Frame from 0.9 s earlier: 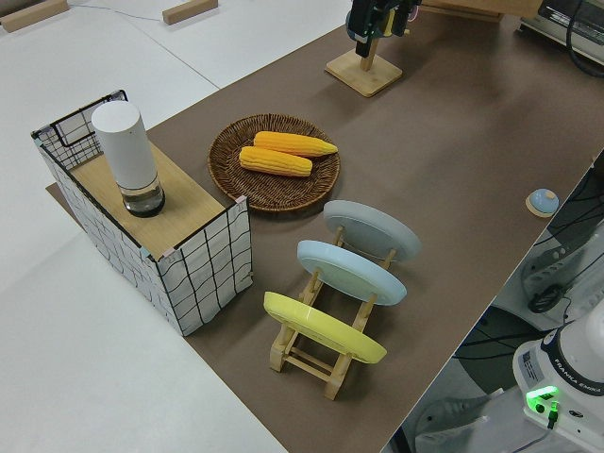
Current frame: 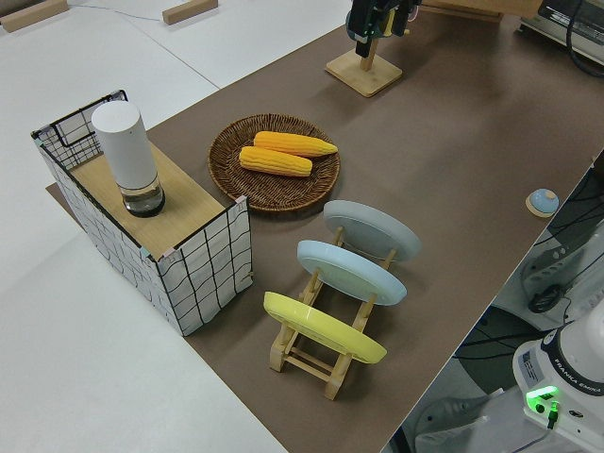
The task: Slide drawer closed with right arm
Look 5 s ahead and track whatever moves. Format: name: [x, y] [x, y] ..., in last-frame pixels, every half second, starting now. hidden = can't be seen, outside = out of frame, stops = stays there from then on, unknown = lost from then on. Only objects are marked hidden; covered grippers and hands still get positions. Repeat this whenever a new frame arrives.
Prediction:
wooden drawer: [491, 5] [491, 5] [491, 5] [491, 5] [491, 5] [491, 5] [491, 5] [494, 4] [500, 1] [505, 0] hidden

